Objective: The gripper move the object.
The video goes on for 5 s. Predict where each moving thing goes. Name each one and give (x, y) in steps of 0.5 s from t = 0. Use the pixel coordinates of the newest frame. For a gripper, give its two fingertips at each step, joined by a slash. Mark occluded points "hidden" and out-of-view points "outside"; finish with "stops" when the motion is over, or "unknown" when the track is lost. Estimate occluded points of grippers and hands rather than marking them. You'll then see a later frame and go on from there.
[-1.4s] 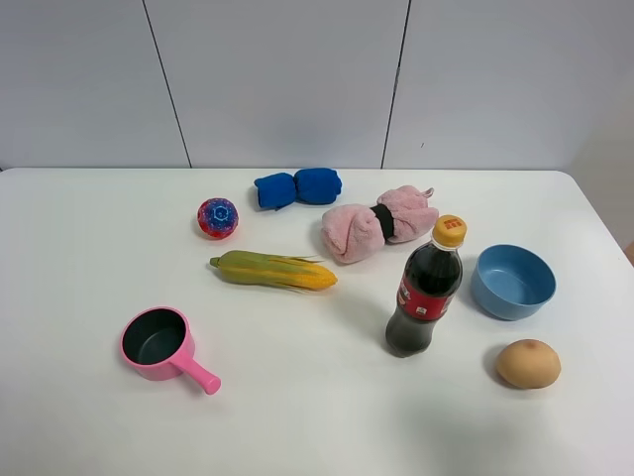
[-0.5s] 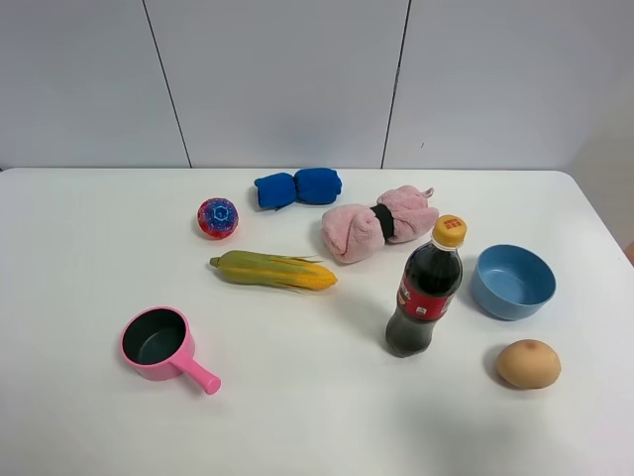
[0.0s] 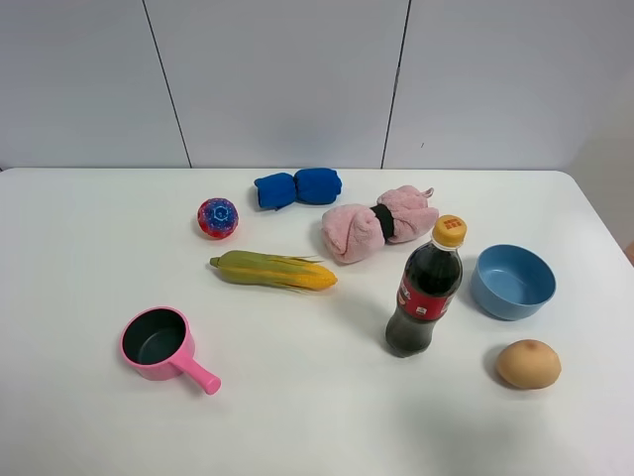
black robot gripper: outside outside outside (27, 167)/(27, 163) (88, 189)/(89, 185) (146, 130)/(147, 126) (242, 119)/(244, 115) (280, 149)/(286, 143) (284, 174)/(298, 165) (285, 195)/(301, 182) (288, 205)/(303, 190)

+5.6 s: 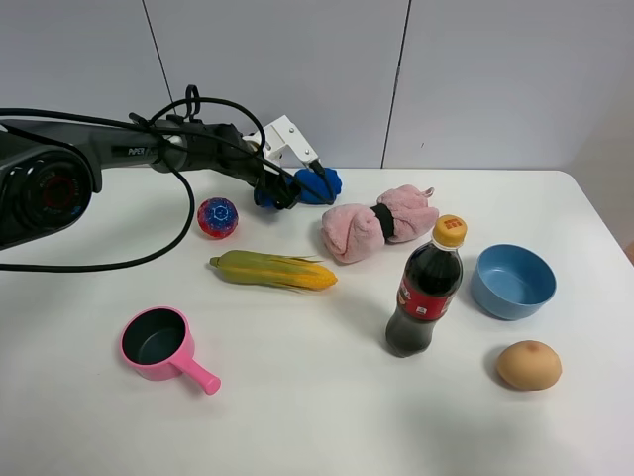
rolled blue towel: (298, 188) (299, 188) (303, 178) (327, 112) (331, 119) (296, 220) (287, 266) (282, 301) (280, 318) (275, 333) (272, 347)
black robot gripper: (285, 208)/(298, 196) (284, 212)/(293, 201) (289, 205)/(297, 191) (304, 146)/(311, 129) (286, 137)/(299, 121) (210, 257)/(248, 217) (214, 315)/(245, 270) (231, 359)/(249, 315) (249, 370)/(261, 332) (247, 379)/(259, 343) (243, 373)/(266, 347)

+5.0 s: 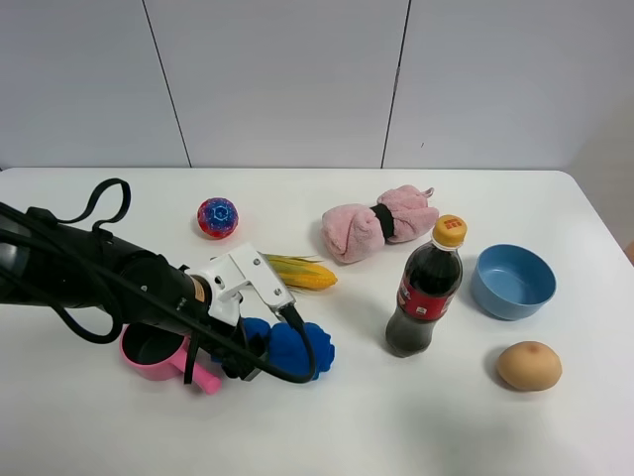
black robot gripper: (243, 378)/(266, 352) (242, 324)/(272, 295) (204, 211)/(241, 183) (93, 101)/(130, 77) outside outside outside outside outside outside outside

